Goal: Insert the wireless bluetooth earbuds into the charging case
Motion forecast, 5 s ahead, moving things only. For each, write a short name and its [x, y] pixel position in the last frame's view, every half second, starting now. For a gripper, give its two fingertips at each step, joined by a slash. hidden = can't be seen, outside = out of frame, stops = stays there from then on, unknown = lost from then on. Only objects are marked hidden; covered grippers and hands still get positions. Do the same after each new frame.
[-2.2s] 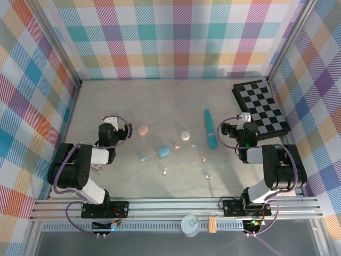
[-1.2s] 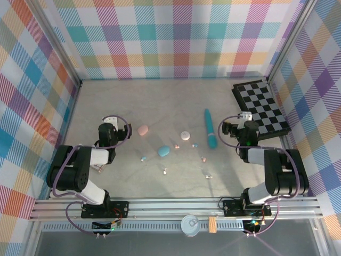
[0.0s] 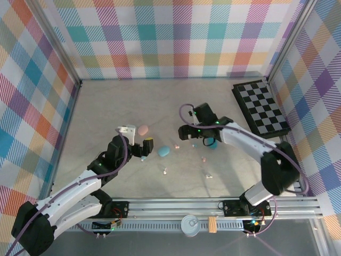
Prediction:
blue charging case: [164, 151] [164, 151] [164, 151] [165, 151] [167, 151] [166, 151] [166, 150] [166, 149] [165, 149] [167, 147] [178, 141]
robot's left gripper: [132, 135]/[150, 139] [118, 143]/[137, 141] [113, 145]/[132, 142] [113, 147]/[131, 144] [113, 147]/[131, 144] [113, 147]/[132, 144] [114, 147]/[132, 144] [114, 147]/[132, 144] [114, 147]/[133, 144] [116, 146]/[135, 145] [135, 140]/[150, 143]
robot's right gripper: [182, 134]/[199, 130] [155, 150]/[171, 141] [156, 152]/[172, 145] [155, 148]/[171, 145] [164, 151]/[179, 148] [165, 151]/[177, 149] [163, 150]/[172, 148] [161, 147]/[170, 146] [160, 146]/[169, 145] [163, 145]/[169, 144] [174, 133]/[181, 134]

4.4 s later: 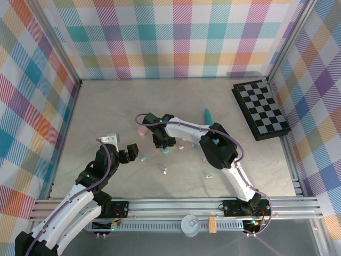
blue charging case: [165, 148] [176, 143] [182, 137] [183, 135] [183, 135] [183, 135] [182, 134] [181, 133] [182, 131] [183, 128] [185, 125]
robot's left gripper: [115, 147]/[133, 145] [129, 141]/[146, 144] [159, 140]/[171, 144] [176, 136]/[183, 138] [181, 135]/[184, 136] [175, 136]/[177, 136] [174, 135]/[176, 135] [176, 135]/[177, 135] [177, 133]/[178, 133] [170, 127]/[175, 128] [165, 125]/[178, 139]
robot's right gripper: [162, 145]/[168, 144] [171, 133]/[178, 134] [178, 131]/[184, 133] [179, 130]/[185, 132] [180, 129]/[187, 132] [186, 122]/[198, 127] [186, 135]/[189, 137] [184, 130]/[184, 131] [183, 130]/[183, 130] [185, 127]/[185, 129] [188, 123]/[188, 126]

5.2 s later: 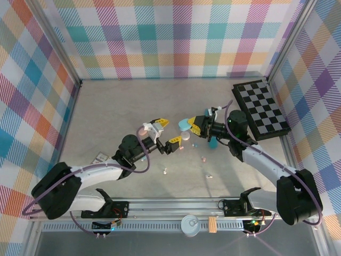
blue charging case: [185, 124] [185, 123] [185, 121] [185, 121] [183, 125] [181, 129] [180, 132] [179, 136] stops
robot's left gripper: [169, 122]/[181, 136] [180, 118]/[189, 131] [184, 119]/[190, 128] [185, 119]/[191, 127] [185, 120]/[190, 126] [186, 124]/[189, 130] [181, 131]/[182, 138] [181, 136]/[181, 143] [180, 135]/[180, 142] [180, 139]/[180, 145] [179, 138]/[179, 145]
robot's right gripper: [189, 122]/[189, 125] [189, 121]/[189, 124] [189, 119]/[189, 122] [189, 119]/[189, 122] [189, 119]/[188, 122] [192, 115]/[194, 124] [191, 140]/[198, 127] [184, 144]/[191, 128] [183, 139]/[191, 125] [183, 132]/[192, 119] [186, 132]/[196, 118]

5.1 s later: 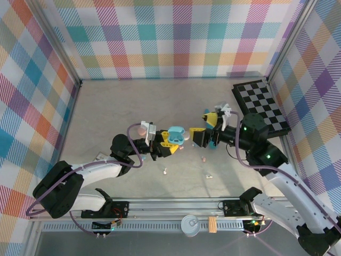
blue charging case: [176, 136] [172, 137] [171, 138] [171, 138] [170, 137] [169, 137] [169, 137] [169, 137] [169, 137] [168, 136] [168, 133]
blue earbud: [194, 145] [194, 145] [194, 145] [193, 143] [191, 141] [192, 140] [192, 141] [192, 141] [191, 140] [190, 136] [187, 131]
robot's left gripper: [178, 138]/[178, 144] [174, 139]/[174, 146] [173, 139]/[173, 146] [173, 139]/[173, 146] [172, 139]/[173, 146] [171, 138]/[172, 145] [171, 138]/[172, 145] [171, 138]/[172, 145] [171, 138]/[172, 145] [170, 138]/[170, 144] [170, 136]/[171, 142]
robot's right gripper: [190, 129]/[202, 117] [195, 135]/[210, 136] [187, 144]/[199, 150] [185, 142]/[195, 148] [183, 134]/[193, 139] [189, 134]/[198, 137] [192, 138]/[197, 139] [189, 138]/[193, 139] [190, 138]/[192, 139] [188, 135]/[190, 136] [185, 125]/[186, 126]

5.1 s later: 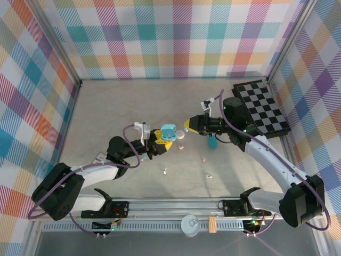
blue charging case: [168, 133] [169, 129] [169, 129] [169, 129] [168, 128] [168, 128] [165, 126] [159, 127] [155, 128] stops
blue earbud: [186, 130] [176, 132] [174, 132] [172, 132] [172, 132] [172, 131] [169, 129] [163, 128] [160, 129] stops
robot's left gripper: [170, 135]/[171, 140] [171, 131]/[172, 137] [171, 132]/[172, 137] [170, 131]/[172, 137] [170, 131]/[172, 137] [170, 131]/[172, 137] [167, 128]/[169, 135] [160, 128]/[162, 135] [158, 128]/[160, 136] stops
robot's right gripper: [184, 125]/[185, 126] [175, 127]/[176, 127] [172, 127]/[173, 127] [171, 127]/[173, 128] [170, 127]/[173, 127] [172, 127]/[178, 127] [182, 129]/[189, 126] [177, 135]/[186, 138] [149, 151]/[157, 153] [140, 155]/[147, 158] [138, 156]/[144, 158]

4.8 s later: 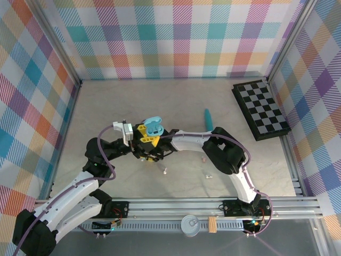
blue charging case: [154, 127] [152, 126] [152, 126] [151, 126] [151, 126] [150, 124] [146, 121] [144, 119] [144, 119] [143, 118] [140, 116]
blue earbud: [158, 128] [157, 127] [156, 127] [156, 127] [156, 127] [154, 125] [151, 121] [148, 119] [148, 119] [147, 118] [144, 116]
blue earbud: [143, 158] [142, 158] [143, 159] [152, 159] [174, 163] [190, 167] stops
robot's left gripper: [156, 128]/[158, 135] [155, 127]/[157, 135] [154, 127]/[157, 134] [154, 127]/[156, 134] [154, 127]/[156, 134] [153, 126]/[156, 133] [149, 123]/[153, 129] [146, 120]/[150, 125] [146, 120]/[150, 125] [146, 120]/[150, 125] [142, 117]/[146, 123]
robot's right gripper: [140, 157]/[146, 159] [137, 156]/[143, 157] [139, 157]/[142, 158] [146, 156]/[149, 157] [176, 162]/[179, 163] [190, 164]/[196, 166] [191, 159]/[200, 160] [187, 164]/[196, 166] [186, 164]/[192, 165] [188, 163]/[192, 164] [189, 162]/[195, 161]

